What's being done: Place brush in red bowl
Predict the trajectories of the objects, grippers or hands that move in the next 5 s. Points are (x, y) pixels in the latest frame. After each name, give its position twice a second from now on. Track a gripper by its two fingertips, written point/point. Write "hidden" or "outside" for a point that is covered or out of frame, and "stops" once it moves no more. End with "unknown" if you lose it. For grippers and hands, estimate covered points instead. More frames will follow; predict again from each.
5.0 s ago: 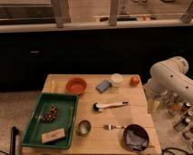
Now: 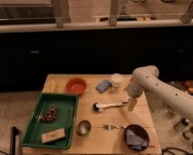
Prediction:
white dish brush with black bristles: (108, 106) (108, 106) (108, 106) (108, 106) (108, 106) (108, 106) (108, 106) (108, 106) (108, 106) (110, 105) (112, 104)
robot's right gripper: (129, 110)/(124, 93) (128, 111)/(124, 94) (129, 112)/(125, 95) (130, 112)/(126, 96) (130, 112)/(126, 96) (130, 112)/(126, 96) (124, 112)/(118, 96) (119, 113)/(112, 97) (115, 112)/(110, 102) (113, 108)/(112, 107) (114, 106)/(114, 105)

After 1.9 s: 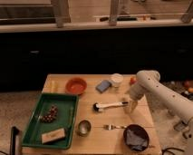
white dish brush with black bristles: (108, 106) (108, 106) (108, 106) (108, 106) (108, 106) (110, 105) (111, 105) (110, 103) (107, 101) (104, 99) (102, 97)
robot's right gripper: (130, 112)/(126, 96) (130, 112)/(126, 96) (125, 112)/(119, 96) (120, 113)/(113, 97) (116, 113)/(110, 100) (113, 109)/(111, 106) (114, 106)/(114, 105) (114, 104)/(114, 103) (113, 99)/(113, 98) (110, 94)/(109, 93) (105, 91)/(105, 90)

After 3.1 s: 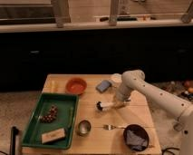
white dish brush with black bristles: (112, 104) (109, 103) (106, 101) (104, 99) (101, 97) (99, 95) (96, 93) (94, 92) (91, 90) (89, 88) (86, 86)
robot's right gripper: (114, 106)/(114, 105) (114, 103)/(114, 102) (112, 98)/(112, 97) (109, 94)/(108, 93) (104, 90)/(104, 90) (101, 89)/(100, 88) (99, 88)/(98, 87) (97, 87)/(96, 86) (95, 86)/(94, 86) (93, 86)/(92, 86) (90, 86)/(89, 86)

